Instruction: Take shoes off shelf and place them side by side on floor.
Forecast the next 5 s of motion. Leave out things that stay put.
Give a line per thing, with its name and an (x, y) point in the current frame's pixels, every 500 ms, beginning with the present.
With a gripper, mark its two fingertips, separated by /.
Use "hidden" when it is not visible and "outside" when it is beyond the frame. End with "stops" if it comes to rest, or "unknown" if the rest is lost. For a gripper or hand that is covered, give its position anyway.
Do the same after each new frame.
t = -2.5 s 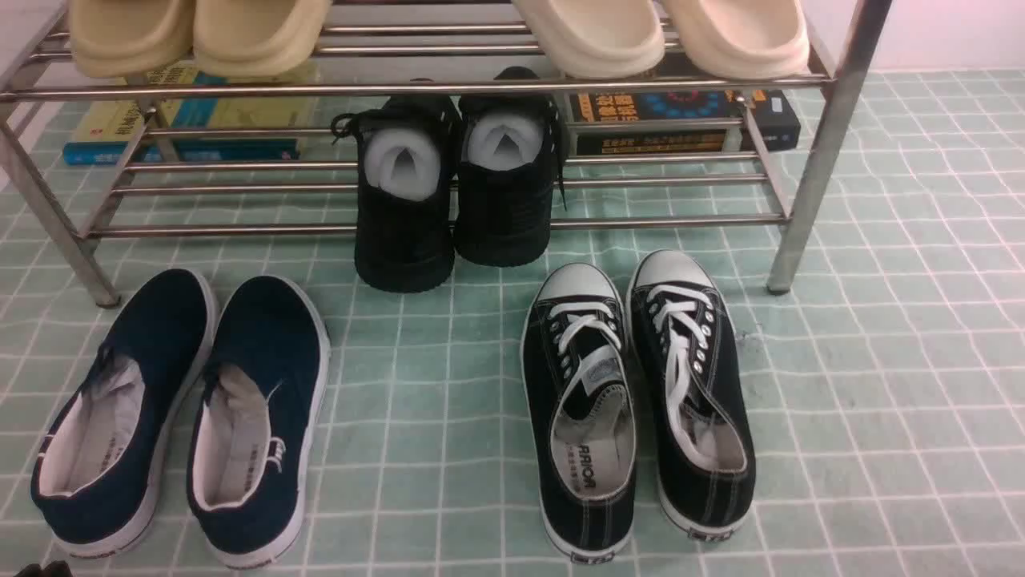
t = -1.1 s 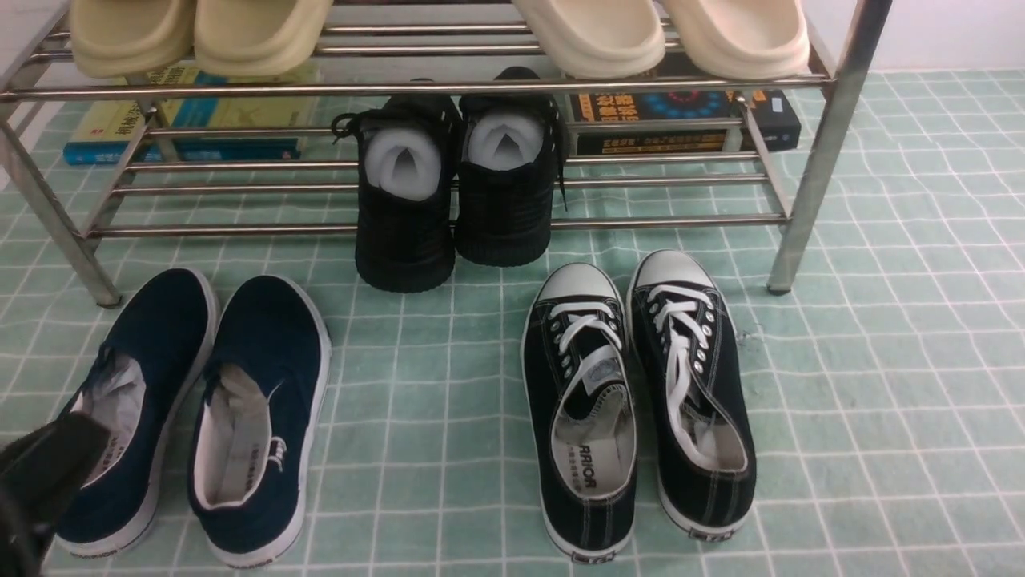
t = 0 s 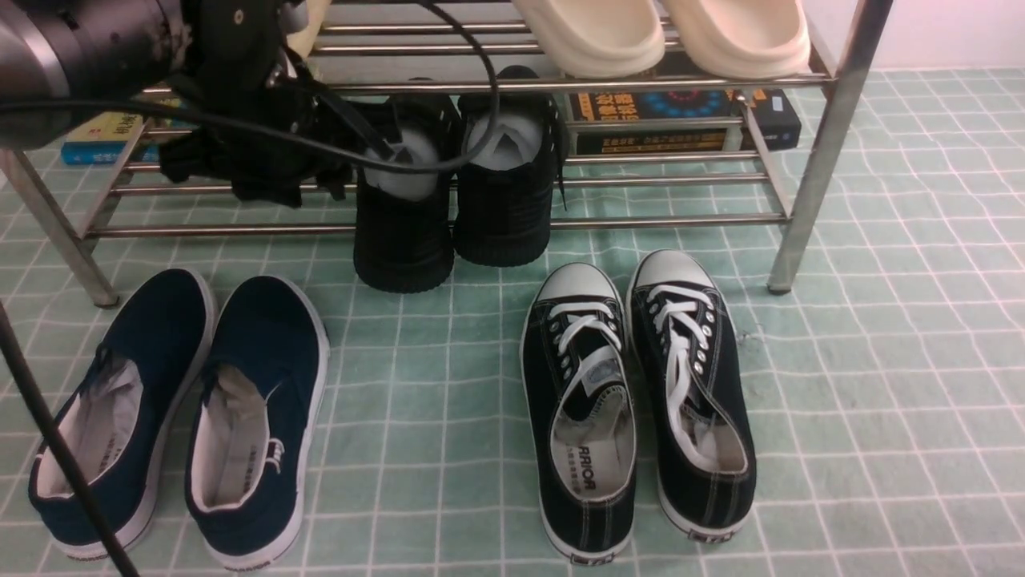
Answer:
black knit sneaker: (405, 186) (405, 186) (400, 194) (336, 261) (396, 362) (346, 415) (331, 443) stops
navy slip-on shoe: (258, 422) (258, 422) (258, 422) (258, 422) (258, 422) (226, 428) (215, 432) stops
robot's left gripper: (300, 193)/(338, 186) (326, 183)/(378, 170) (353, 195)/(355, 194) (300, 208)/(302, 207) (336, 387)/(339, 386) (272, 419)/(274, 418) (230, 420)/(236, 417) (216, 392)/(289, 372) (262, 374)/(328, 385) (266, 376)/(320, 410) (304, 397)/(326, 411)

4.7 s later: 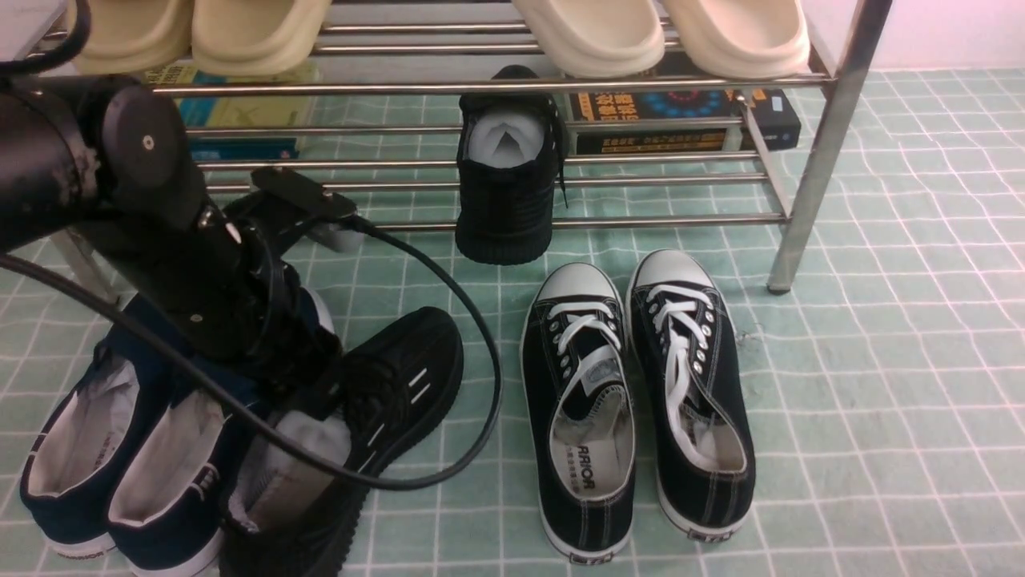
black knit sneaker: (339, 447) (329, 435) (343, 430) (365, 435) (367, 436) (367, 436) (367, 436) (367, 434) (328, 421) (300, 414) (308, 428)
navy slip-on shoe: (216, 433) (215, 431) (218, 430) (221, 430) (221, 430) (221, 430) (221, 430) (221, 430) (198, 426) (181, 423) (186, 425)
navy slip-on shoe: (115, 412) (115, 412) (115, 412) (115, 412) (115, 412) (115, 412) (115, 412) (115, 412) (101, 409) (90, 407) (90, 407)
robot's left gripper: (280, 370)/(329, 404) (296, 397)/(308, 400) (260, 378)/(273, 377) (318, 381)/(361, 375) (229, 277)/(266, 276) (190, 423)/(193, 423) (257, 414)/(302, 414) (310, 450)/(341, 450) (248, 425)/(257, 423) (229, 409)/(238, 407) (195, 426)/(269, 408)

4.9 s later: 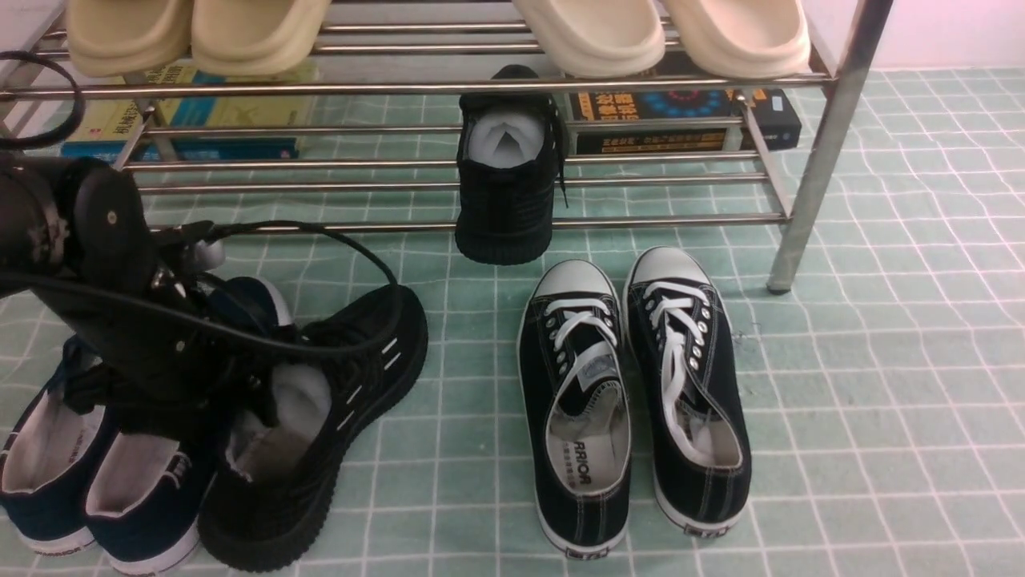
black knit sneaker: (508, 168) (508, 168) (508, 168) (508, 168) (508, 170) (504, 190) (488, 269) (472, 348) (439, 419) (449, 439) (452, 436)
robot's left gripper: (201, 429)/(266, 414) (155, 306)/(205, 300) (38, 327)/(40, 326) (46, 316)/(49, 315) stops
robot's right gripper: outside (836, 284)/(862, 263) (465, 242)/(526, 212) (413, 204)/(473, 154) (481, 200)/(534, 159) (494, 216)/(498, 212) (394, 217)/(400, 212) (386, 399)/(390, 392) (353, 445)/(356, 438) (409, 545)/(425, 518) (432, 395)/(477, 346)

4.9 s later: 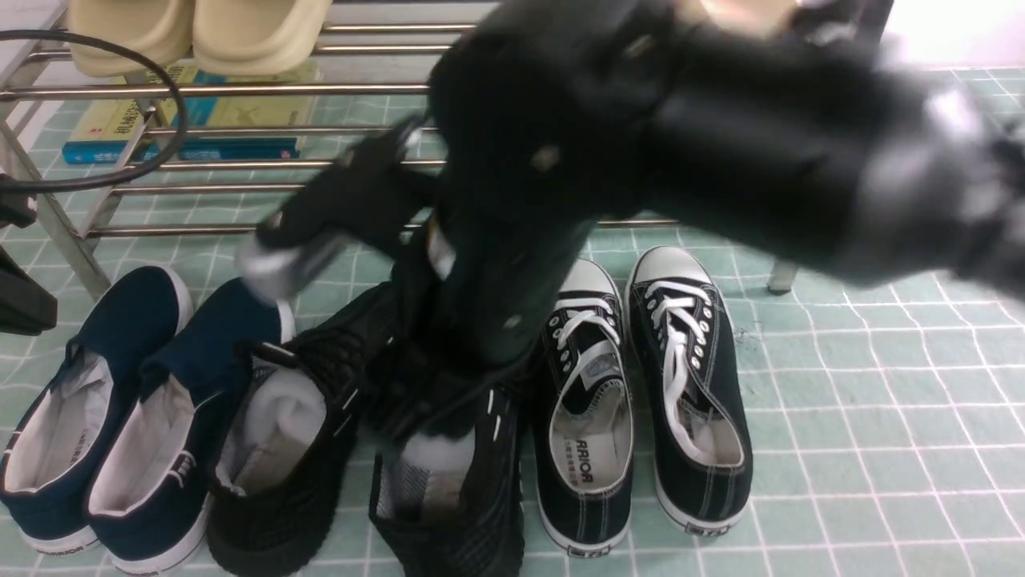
robot's left gripper: (43, 317)/(49, 315) (165, 381)/(170, 379) (174, 388)/(180, 386) (164, 396)/(170, 394) (151, 380)/(158, 378) (136, 378)/(144, 376) (112, 386)/(123, 385) (99, 390)/(113, 389) (97, 384)/(111, 383) (53, 387)/(69, 386) outside
robot's right gripper: (409, 432)/(461, 368) (541, 493)/(541, 493) (520, 515)/(520, 515) (572, 324)/(573, 323) (889, 305)/(891, 303) (816, 395)/(817, 392) (814, 399)/(817, 395) outside outside outside outside

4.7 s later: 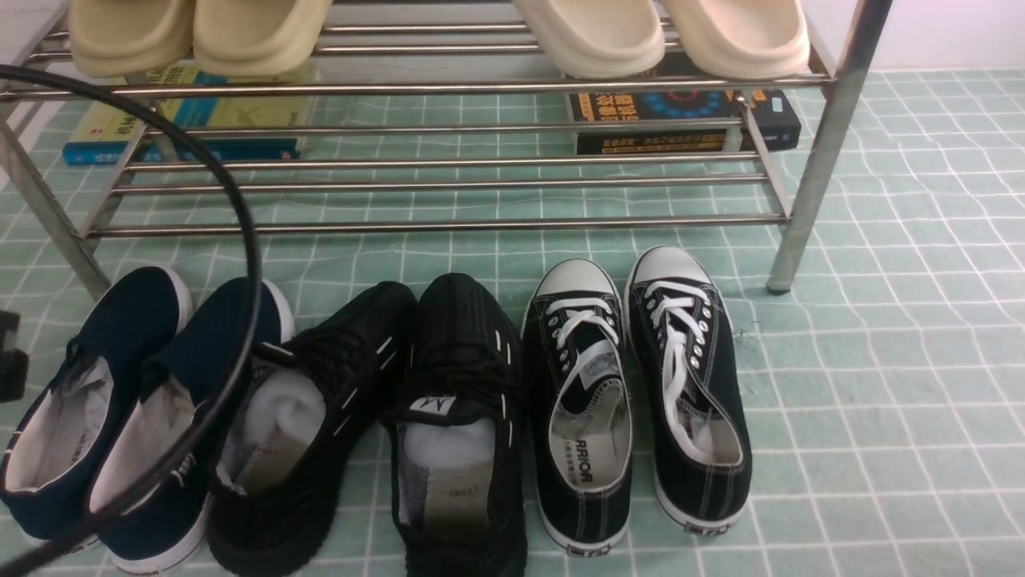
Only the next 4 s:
robot's left gripper: outside/(18, 376) outside (4, 481)/(4, 481) (23, 544)/(25, 543) outside outside outside stops

